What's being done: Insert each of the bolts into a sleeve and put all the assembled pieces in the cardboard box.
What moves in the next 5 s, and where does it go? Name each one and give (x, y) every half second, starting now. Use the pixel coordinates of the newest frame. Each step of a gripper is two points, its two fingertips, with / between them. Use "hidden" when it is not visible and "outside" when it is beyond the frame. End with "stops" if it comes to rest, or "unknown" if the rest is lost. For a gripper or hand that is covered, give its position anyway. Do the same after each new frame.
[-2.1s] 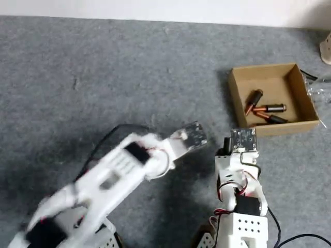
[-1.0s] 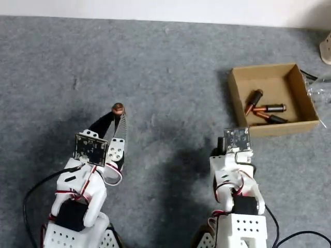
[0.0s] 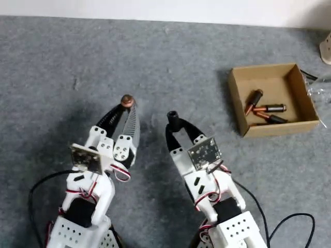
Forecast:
copper bolt: (129, 105) (134, 108) (146, 112) (148, 112) (144, 112) (144, 114) (145, 117) (146, 120) (148, 124) (150, 126) (151, 127)
black sleeve: (174, 121) (169, 125) (166, 129) (164, 132) (162, 131) (159, 133) (161, 133) (163, 133) (165, 132) (164, 135) (163, 136)
left gripper: (123, 104)/(134, 104) (125, 104)/(136, 103) (138, 106)/(149, 107) (140, 106)/(150, 107) (134, 106)/(145, 106) (133, 107)/(144, 107) (135, 111)/(146, 110) (137, 115)/(148, 114) (139, 119)/(150, 118) (141, 121)/(152, 120) (141, 121)/(152, 120)
right gripper: (169, 126)/(180, 120) (164, 130)/(175, 123) (161, 133)/(171, 126) (160, 136)/(169, 128) (158, 135)/(168, 128) (154, 137)/(164, 129) (156, 136)/(165, 128) (158, 136)/(167, 127) (160, 136)/(169, 127) (159, 138)/(168, 129) (158, 138)/(168, 130)

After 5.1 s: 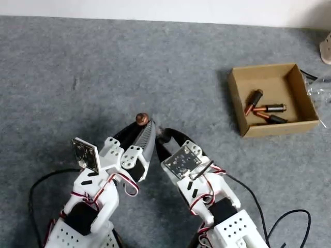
copper bolt: (151, 127) (156, 129) (162, 131) (170, 131) (188, 123) (205, 116) (219, 116) (218, 119) hidden hidden hidden
black sleeve: (163, 136) (165, 135) (166, 134) (170, 131) (188, 123) (205, 117) (219, 117) (218, 120) hidden hidden hidden
left gripper: (141, 121)/(152, 120) (132, 120)/(151, 119) (123, 119)/(150, 117) (114, 117)/(145, 116) (105, 112)/(120, 112) (96, 108)/(99, 109) (88, 108)/(91, 109) (81, 110)/(83, 110) stops
right gripper: (158, 138)/(168, 130) (159, 137)/(168, 129) (160, 136)/(169, 127) (164, 134)/(173, 125) (182, 125)/(192, 119) (199, 117)/(211, 114) (213, 116)/(225, 114) (216, 118)/(228, 117) (236, 110)/(247, 110) (256, 102)/(266, 104) (274, 94)/(284, 98)

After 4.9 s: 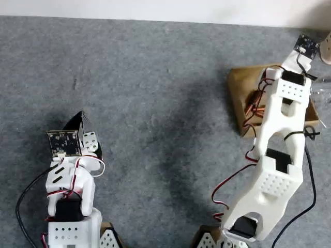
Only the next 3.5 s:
left gripper: (81, 111)/(84, 112) (81, 111)/(84, 112) (81, 111)/(84, 112) (81, 111)/(84, 112) (81, 111)/(84, 112) (83, 113)/(86, 114) (94, 126)/(98, 127) (105, 157)/(110, 158)
right gripper: (273, 95)/(282, 99) (279, 92)/(291, 97) (278, 84)/(294, 91) (256, 72)/(283, 78) (238, 107)/(266, 108) (226, 132)/(254, 137) (222, 145)/(249, 150) (216, 170)/(242, 174)

